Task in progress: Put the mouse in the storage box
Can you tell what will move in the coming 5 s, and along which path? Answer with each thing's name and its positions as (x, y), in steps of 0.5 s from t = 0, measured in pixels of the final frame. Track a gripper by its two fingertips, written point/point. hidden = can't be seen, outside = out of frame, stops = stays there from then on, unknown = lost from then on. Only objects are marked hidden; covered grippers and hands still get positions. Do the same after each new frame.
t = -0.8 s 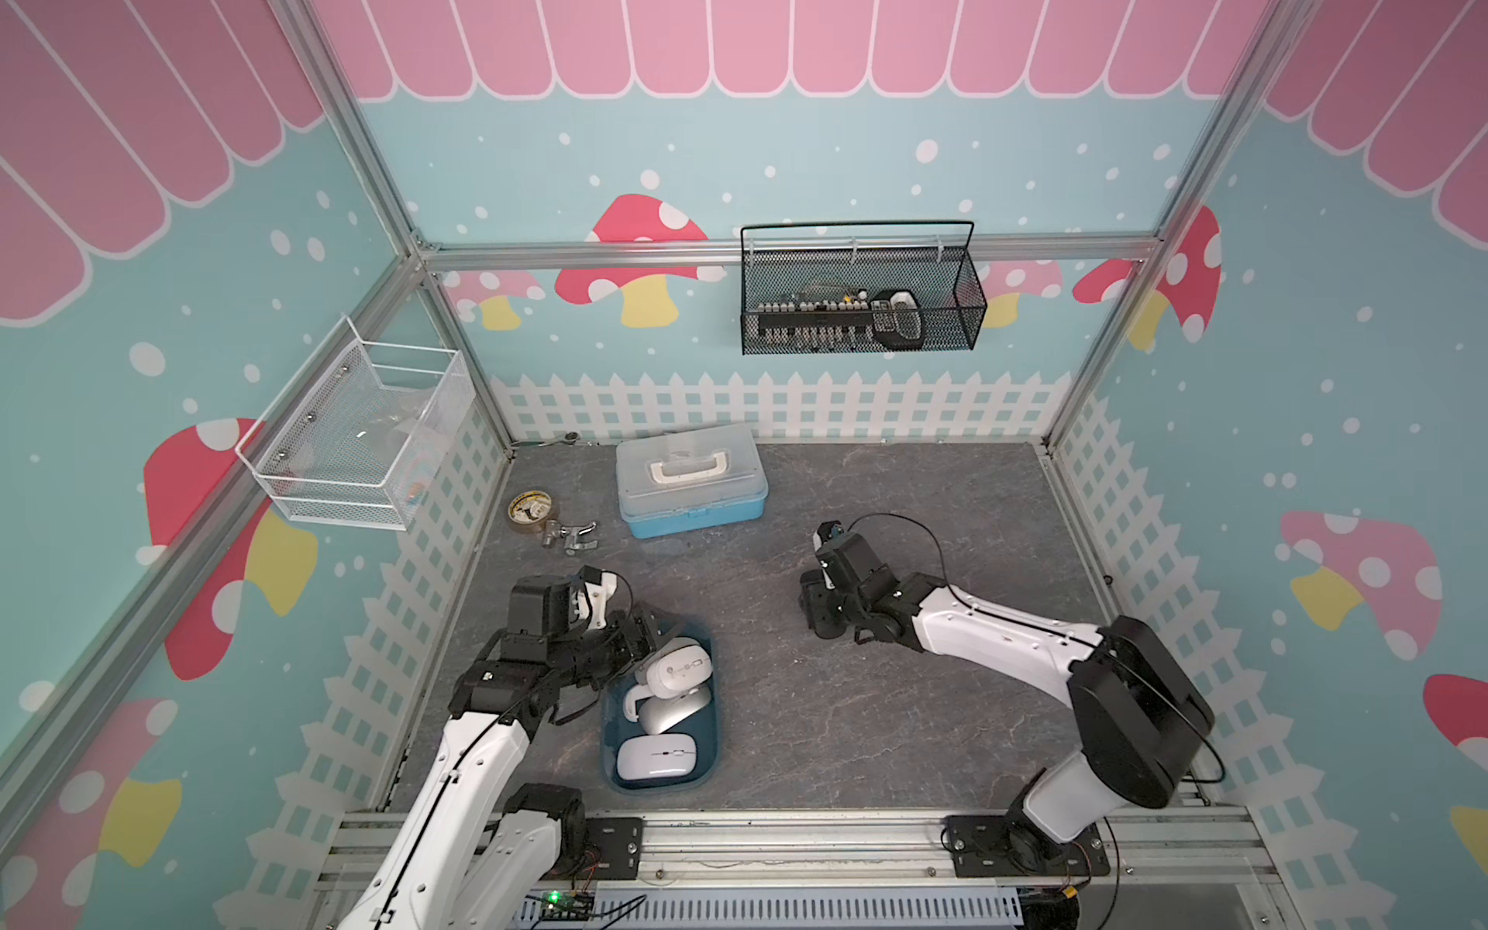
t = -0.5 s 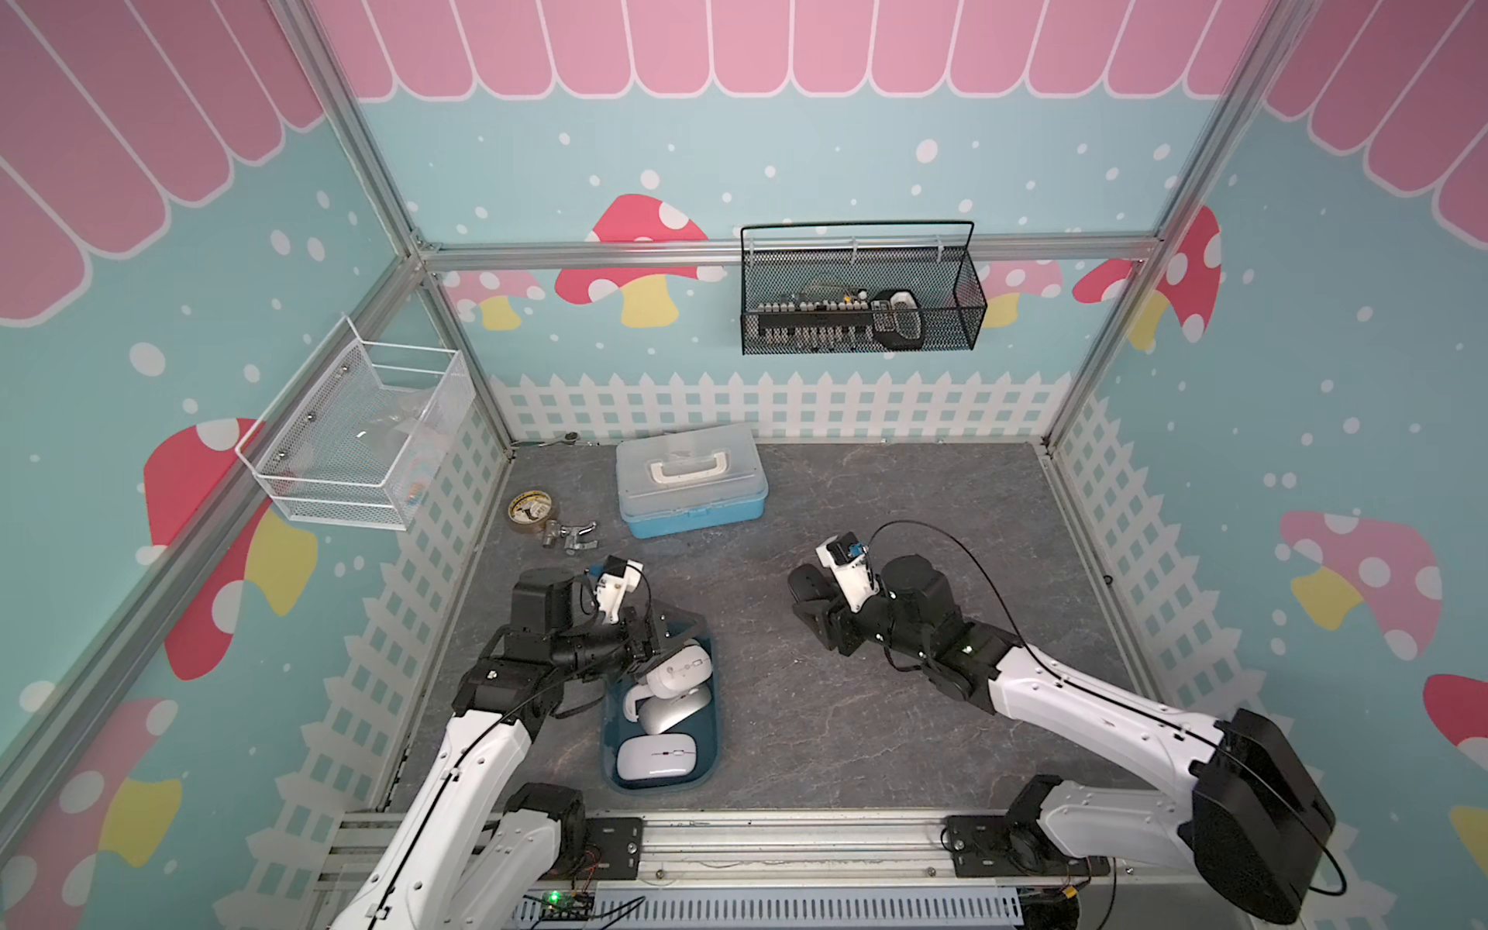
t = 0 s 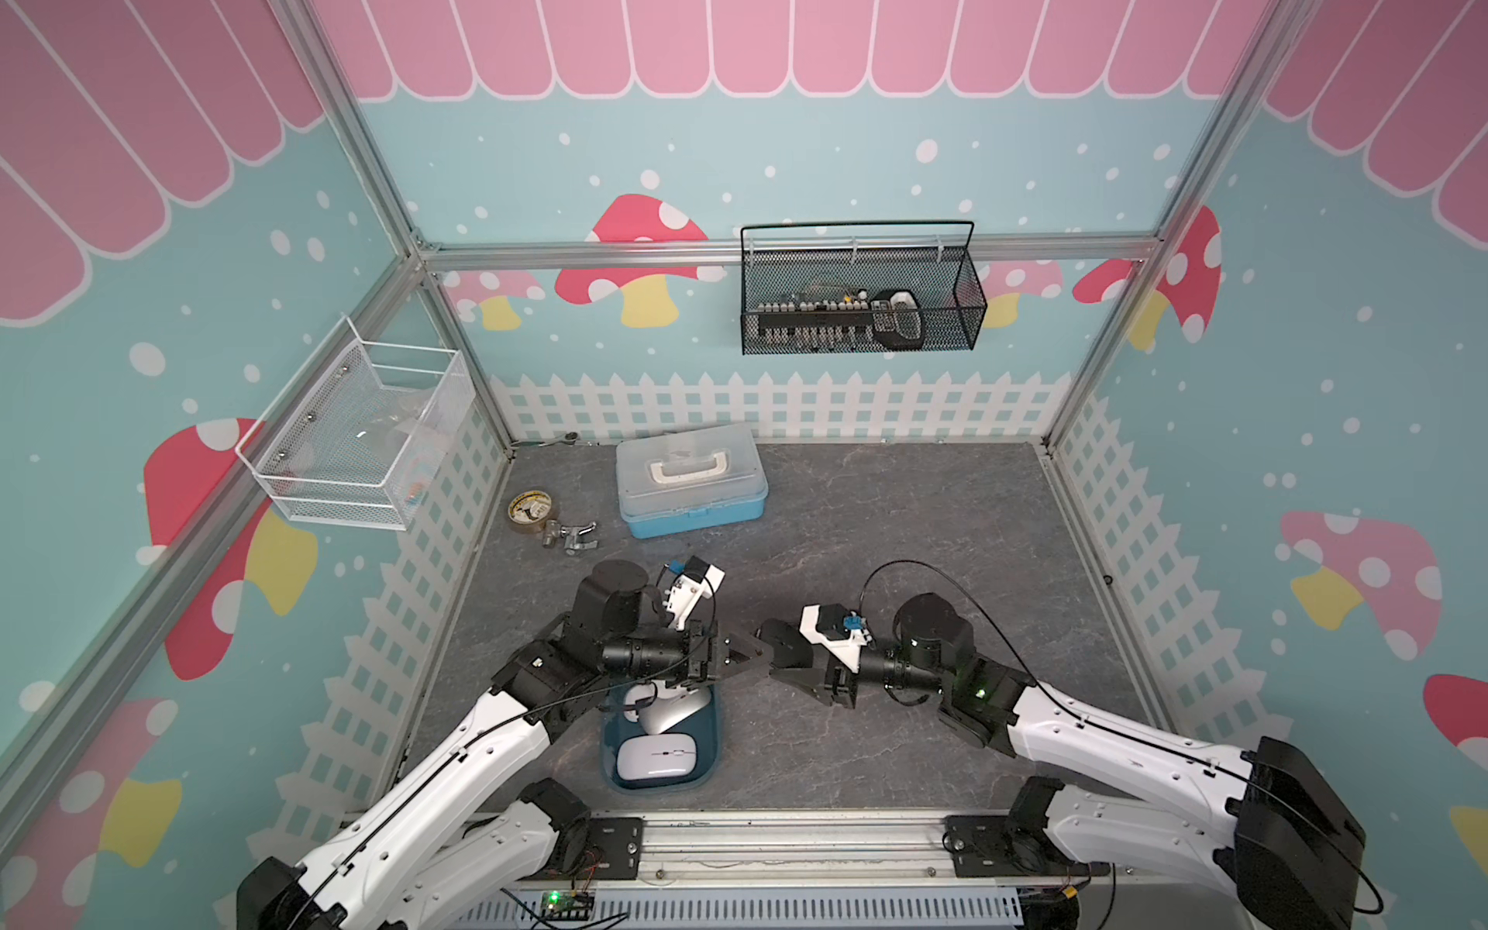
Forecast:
black computer mouse: (790, 646) (772, 670) (747, 673) (692, 683) (651, 691) (657, 696) (672, 719) stops
robot's left gripper: (749, 664)/(771, 656) (769, 667)/(784, 662) (759, 671)/(769, 667) (685, 685)/(697, 679) (649, 692)/(663, 686) (654, 689)/(667, 683) (625, 696)/(679, 669) (645, 682)/(686, 662) (662, 653)/(700, 635) (537, 572)/(593, 544) (547, 599)/(605, 578)
robot's right gripper: (772, 670)/(781, 628) (763, 696)/(769, 651) (758, 712)/(768, 639) (761, 698)/(777, 625) (759, 702)/(774, 631) (758, 705)/(772, 635) (756, 709)/(770, 641) (755, 712)/(769, 643) (766, 668)/(798, 609) (933, 564)/(1000, 565) (973, 574)/(1037, 584)

